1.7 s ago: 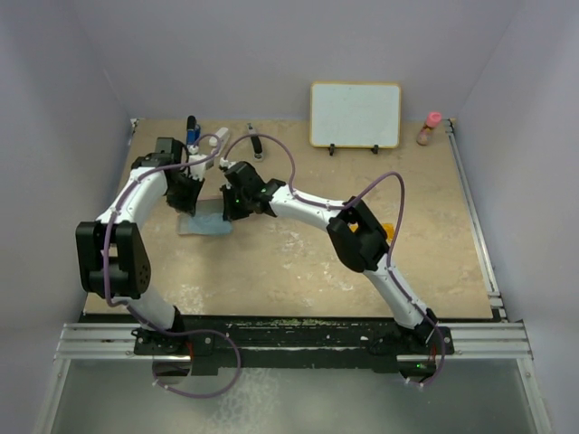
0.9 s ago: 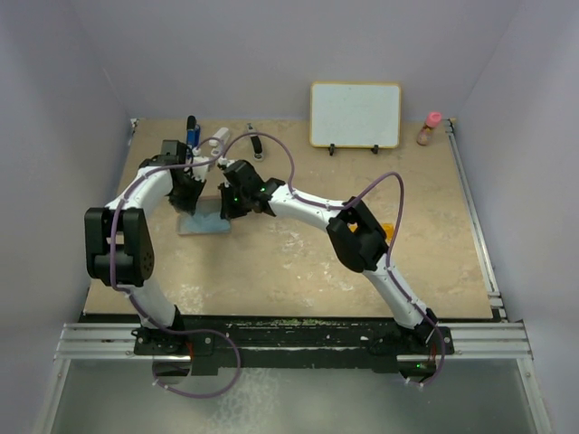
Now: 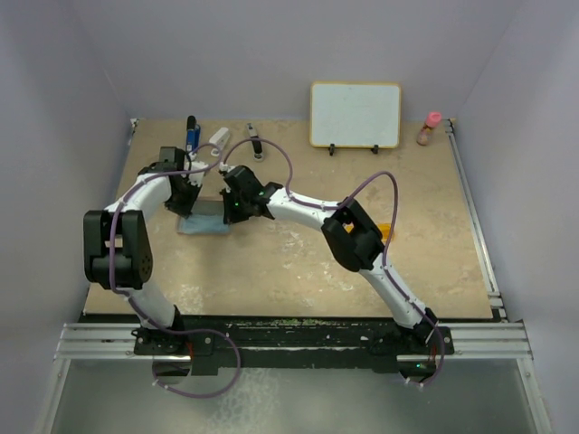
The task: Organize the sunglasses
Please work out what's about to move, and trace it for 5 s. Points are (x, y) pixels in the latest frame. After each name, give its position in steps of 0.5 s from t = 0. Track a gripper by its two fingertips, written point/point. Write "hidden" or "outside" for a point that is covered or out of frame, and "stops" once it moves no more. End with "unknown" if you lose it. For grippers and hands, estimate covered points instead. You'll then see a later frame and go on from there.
robot's left gripper: (187, 216)/(187, 216) (186, 211)/(186, 211) (187, 211)/(187, 211) (185, 210)/(190, 212) (178, 200)/(185, 203) (179, 166)/(193, 172) (300, 174)/(308, 189) (340, 169)/(349, 191) (377, 213)/(380, 240) (373, 212)/(378, 237) (372, 217)/(376, 242)
robot's right gripper: (226, 221)/(226, 221) (227, 220)/(227, 220) (224, 219)/(227, 218) (222, 219)/(228, 218) (216, 215)/(237, 210) (298, 207)/(315, 207) (378, 193)/(404, 204) (403, 211)/(427, 224) (421, 208)/(444, 225) (421, 203)/(443, 219) (418, 200)/(439, 215)

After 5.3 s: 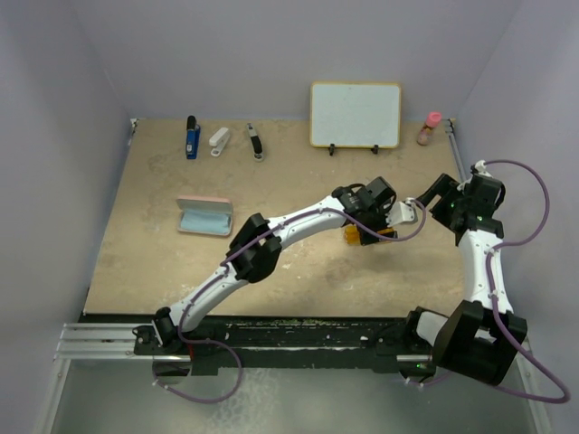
orange sunglasses: (369, 234) (369, 233) (360, 232) (315, 228) (261, 221) (240, 228) (233, 244) (235, 250) stops
robot's left gripper: (371, 220)/(375, 243) (371, 228)/(373, 236) (365, 226)/(367, 235) (335, 210)/(337, 218) (264, 218)/(265, 224) (230, 213)/(230, 217) (219, 228)/(219, 228) (226, 231)/(226, 235) (239, 230)/(240, 251) (237, 235)/(238, 257) (238, 239)/(239, 258)
robot's right gripper: (417, 200)/(438, 215) (416, 200)/(435, 214) (416, 200)/(434, 214) (414, 202)/(432, 215) (413, 205)/(431, 217) (414, 205)/(432, 218) (413, 205)/(431, 219) (411, 206)/(428, 219) (382, 209)/(402, 218) stops

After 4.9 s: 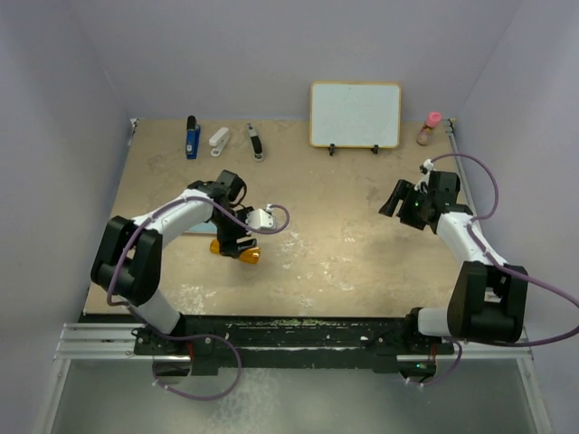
orange sunglasses: (235, 250) (235, 247) (244, 239) (254, 226) (239, 218) (213, 217) (204, 222) (205, 222) stops
robot's left gripper: (238, 237)/(238, 257) (239, 247)/(239, 251) (244, 243)/(244, 245) (259, 221)/(259, 223) (249, 215)/(249, 217) (220, 222)/(220, 224) (208, 223)/(208, 226) (208, 223)/(208, 225) (209, 224)/(209, 226) (209, 221)/(210, 225) (206, 214)/(208, 223)

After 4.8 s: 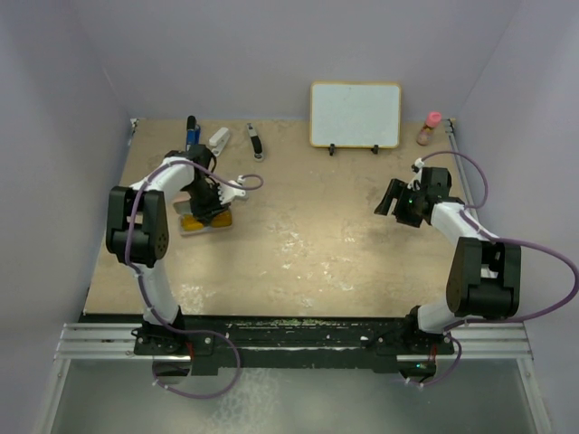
robot's left gripper: (208, 218)/(209, 225) (202, 207)/(207, 231) (197, 197)/(206, 223) (174, 160)/(197, 182) (145, 160)/(174, 173) (149, 162)/(177, 174) (151, 162)/(179, 173) (151, 164)/(179, 176) (151, 163)/(180, 175) (154, 161)/(183, 172) (170, 159)/(197, 171)
robot's right gripper: (376, 211)/(396, 219) (372, 211)/(392, 219) (352, 215)/(368, 218) (287, 199)/(289, 199) (230, 207)/(230, 207) (221, 221)/(221, 221) (219, 219)/(219, 219) (218, 199)/(218, 199) (230, 218)/(230, 218) (232, 221)/(234, 221) (231, 205)/(239, 204)

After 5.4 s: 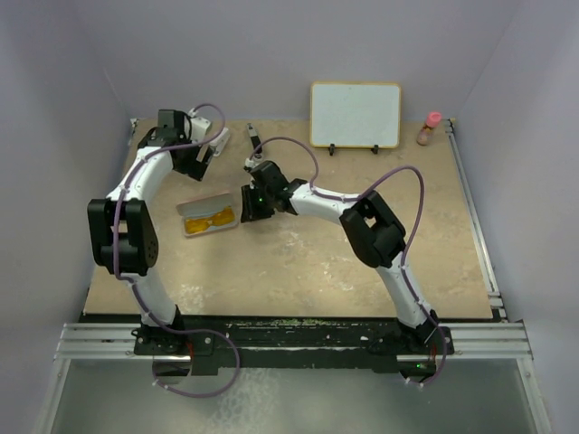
pink glasses case: (207, 214) (207, 214) (207, 214) (207, 216) (205, 219) (204, 222) (204, 223) (205, 227) (207, 232) (202, 229) (199, 234)
orange sunglasses: (209, 222) (209, 222) (209, 222) (209, 222) (209, 225) (208, 228) (208, 229) (209, 231) (210, 235) hidden hidden
robot's left gripper: (174, 162)/(200, 175) (177, 166)/(203, 179) (181, 171)/(206, 184) (185, 171)/(210, 185) (188, 175)/(213, 188) (200, 187)/(207, 190) (203, 197)/(203, 197) (206, 207)/(206, 207) (210, 216)/(210, 216) (223, 233)/(223, 233) (222, 227)/(222, 227)
robot's right gripper: (242, 221)/(248, 219) (233, 218)/(240, 217) (236, 219)/(240, 218) (236, 221)/(238, 220) (236, 220)/(236, 220) (236, 220)/(236, 220) (236, 220)/(236, 220) (235, 220)/(235, 220) (235, 222)/(235, 222) (234, 224)/(234, 224) (229, 233)/(235, 233)

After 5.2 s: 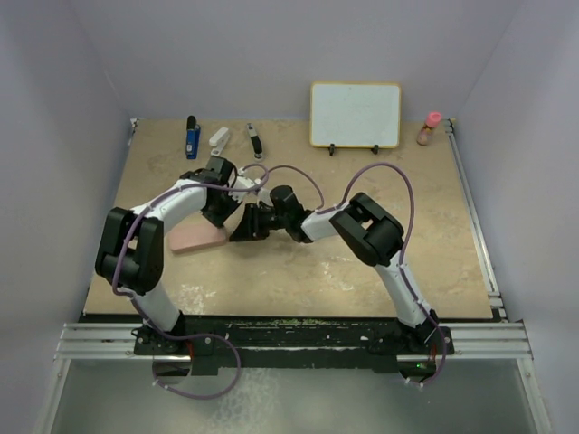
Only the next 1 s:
robot's left gripper: (220, 226)/(220, 226) (209, 199)/(210, 200) (142, 156)/(179, 171)
robot's right gripper: (231, 240)/(235, 240) (258, 233)/(268, 233) (313, 175)/(345, 170)

